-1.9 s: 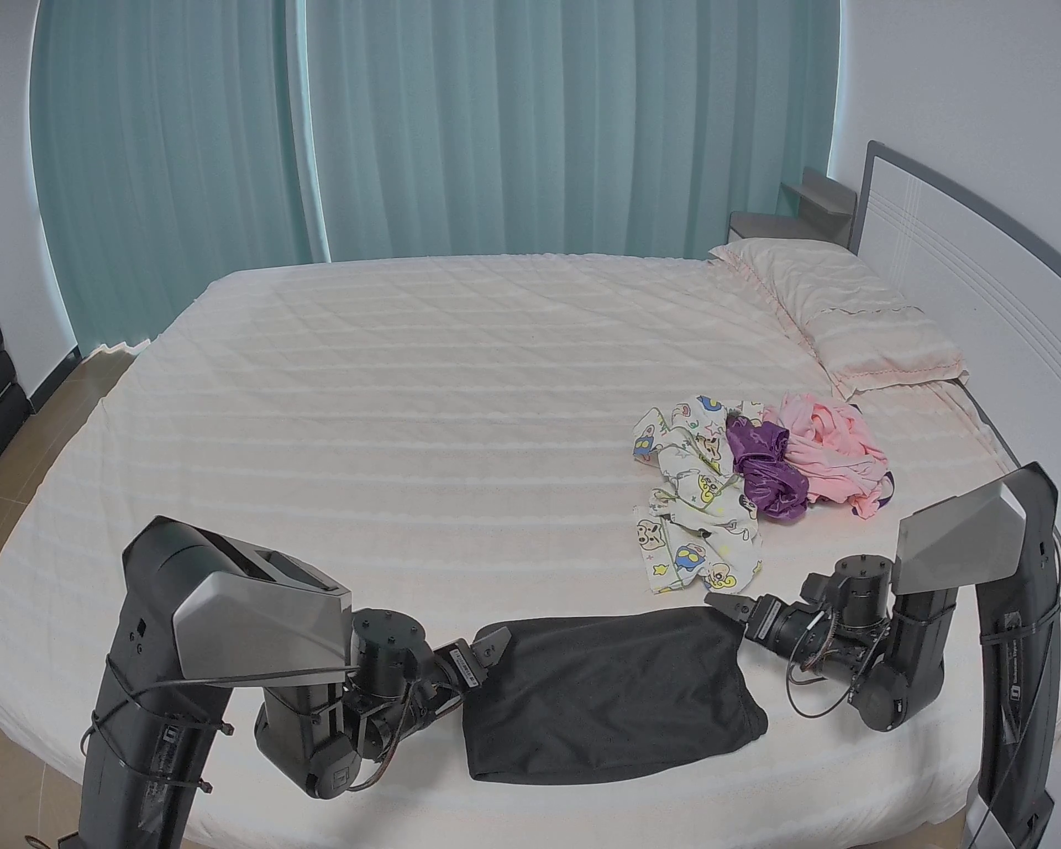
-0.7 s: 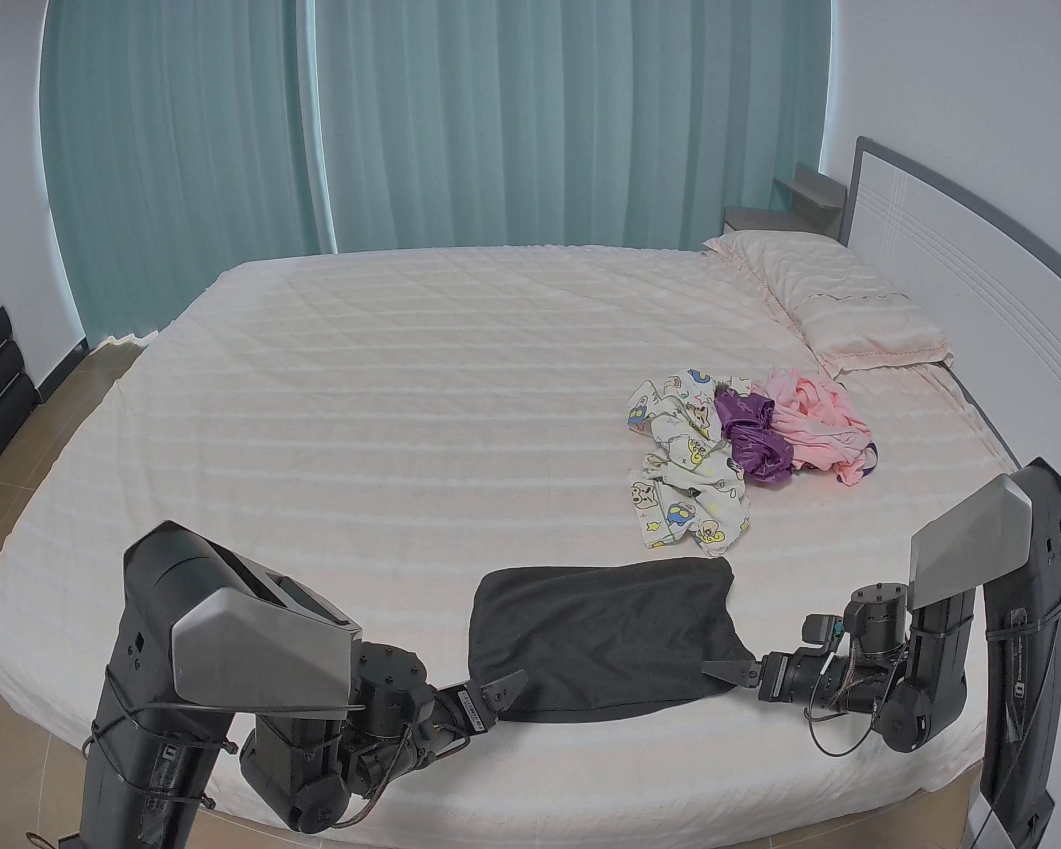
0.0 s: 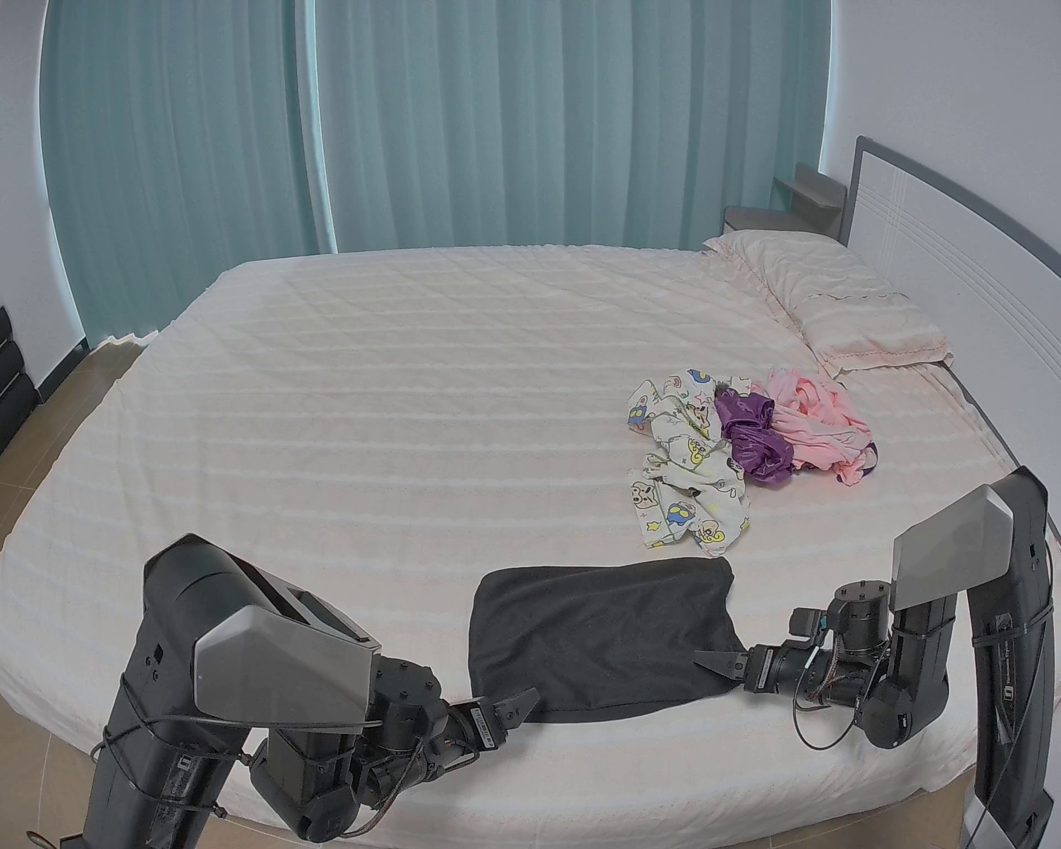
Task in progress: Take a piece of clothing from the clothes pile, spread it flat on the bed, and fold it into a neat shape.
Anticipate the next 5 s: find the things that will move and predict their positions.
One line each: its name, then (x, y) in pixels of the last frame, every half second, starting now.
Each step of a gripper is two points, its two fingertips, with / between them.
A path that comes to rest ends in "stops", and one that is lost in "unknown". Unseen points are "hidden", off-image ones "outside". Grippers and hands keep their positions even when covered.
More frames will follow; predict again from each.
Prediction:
robot's left gripper: (463, 705)/(532, 692) (463, 706)/(532, 692) (461, 697)/(530, 683) (456, 674)/(525, 656) (451, 662)/(518, 641) (448, 660)/(515, 639) (448, 660)/(514, 638) (445, 657)/(511, 635) (408, 628)/(467, 597) (391, 609)/(445, 574) (387, 603)/(441, 567)
robot's right gripper: (697, 652)/(743, 655) (721, 672)/(725, 672) (731, 691)/(735, 691) (717, 701)/(764, 697) (734, 588)/(772, 608) (696, 566)/(731, 589) (716, 561)/(719, 564) (719, 536)/(760, 567) (655, 529)/(703, 564) (612, 570)/(663, 602) (630, 530)/(678, 566)

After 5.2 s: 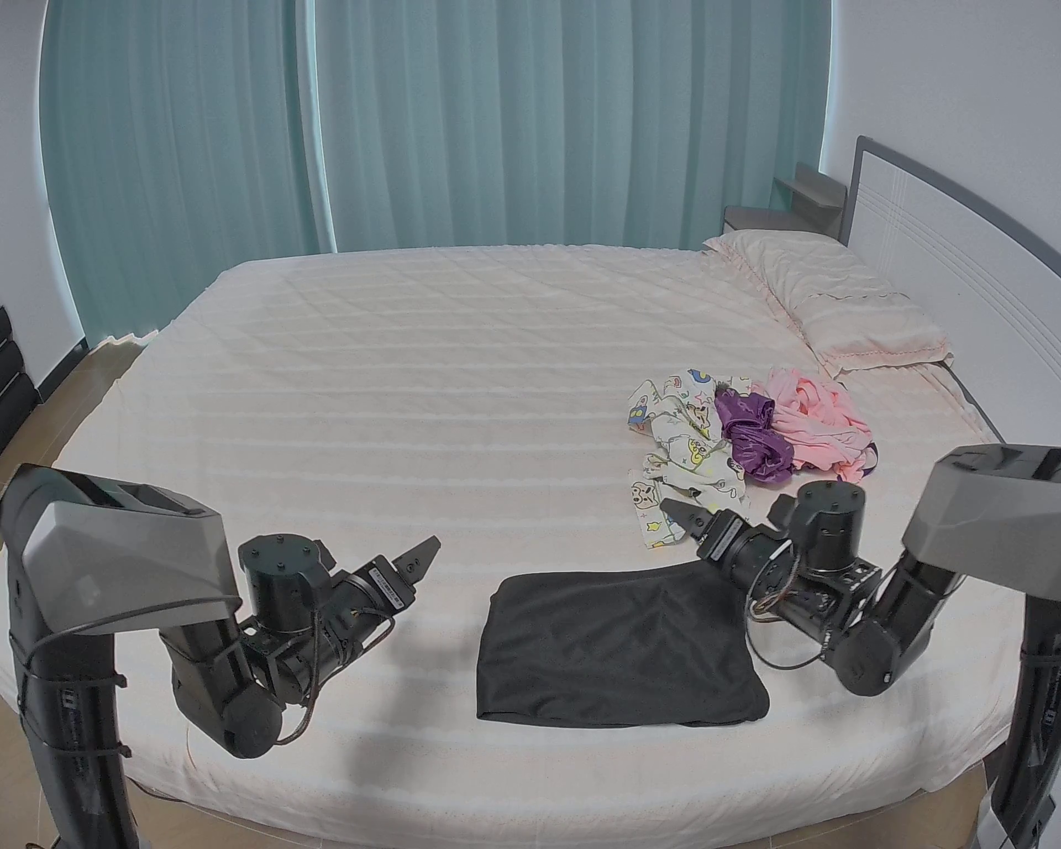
robot's left gripper: (377, 578)/(433, 542) (291, 522)/(354, 480) (163, 533)/(223, 498) (64, 621)/(123, 620) outside/(50, 657) (23, 692)/(88, 714) (58, 702)/(136, 759) (48, 707)/(122, 745) stops
robot's right gripper: (667, 502)/(715, 541) (808, 458)/(852, 497) (956, 536)/(986, 556) (996, 674)/(1027, 664) (1000, 705)/(1051, 678) (992, 721)/(1048, 678) (996, 718)/(1059, 662) (1006, 706)/(1060, 674) (1018, 693)/outside (984, 728)/(1043, 687) (988, 725)/(1046, 684)

